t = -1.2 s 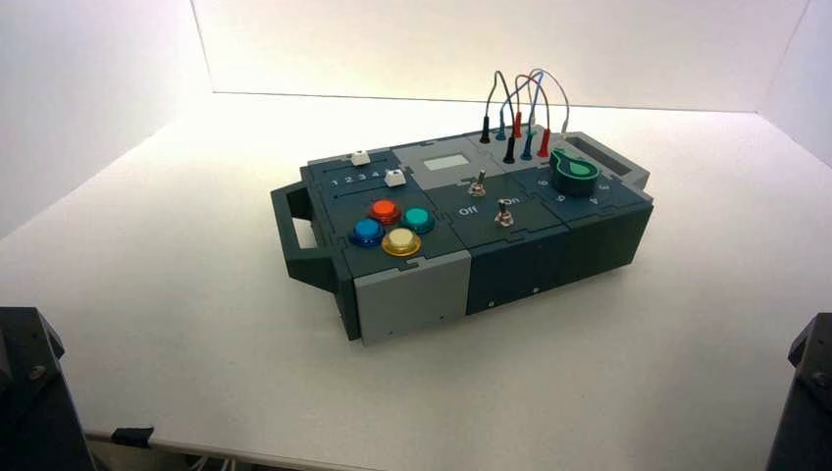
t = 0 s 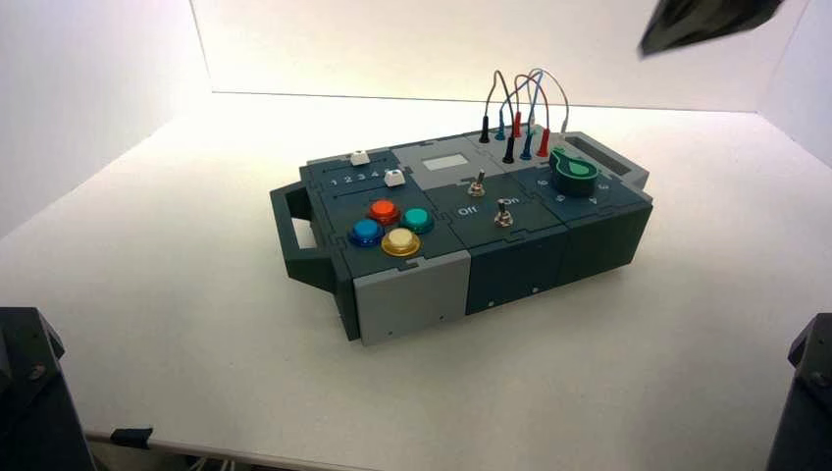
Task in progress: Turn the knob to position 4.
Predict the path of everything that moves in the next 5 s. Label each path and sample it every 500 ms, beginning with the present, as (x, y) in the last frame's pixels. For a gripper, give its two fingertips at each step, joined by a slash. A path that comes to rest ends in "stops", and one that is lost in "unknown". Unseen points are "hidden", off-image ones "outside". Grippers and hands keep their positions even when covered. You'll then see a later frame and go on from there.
black robot gripper: (642, 59)/(638, 52) (573, 114)/(569, 108) (546, 148)/(542, 142) (544, 160)/(541, 154) (548, 157)/(543, 152) (549, 167)/(544, 161) (551, 166)/(546, 161) (564, 164)/(559, 158) (576, 161)/(571, 156) (586, 158)/(581, 153) (594, 161)/(589, 156)

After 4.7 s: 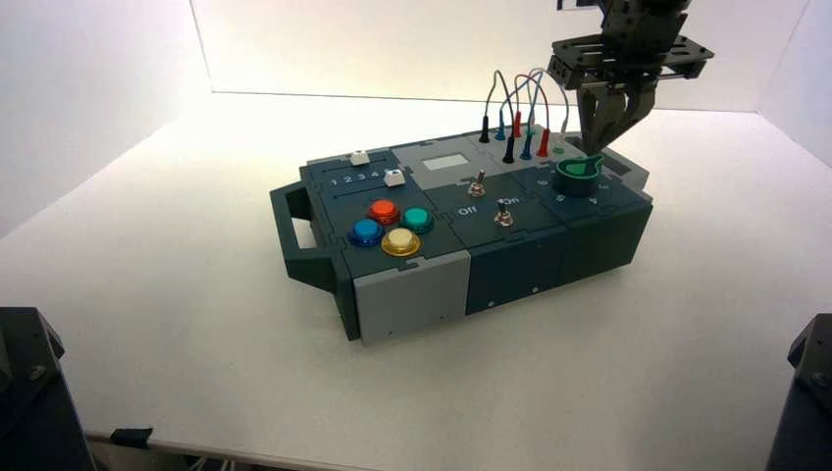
black robot gripper: (589, 157)/(584, 152) (598, 164)/(593, 159) (608, 168)/(603, 163) (618, 177)/(611, 173) (618, 182)/(611, 178) (618, 188)/(611, 183) (616, 192)/(610, 187) (615, 195)/(608, 190) (614, 196)/(607, 191) (610, 177)/(604, 173) (605, 151)/(599, 147)

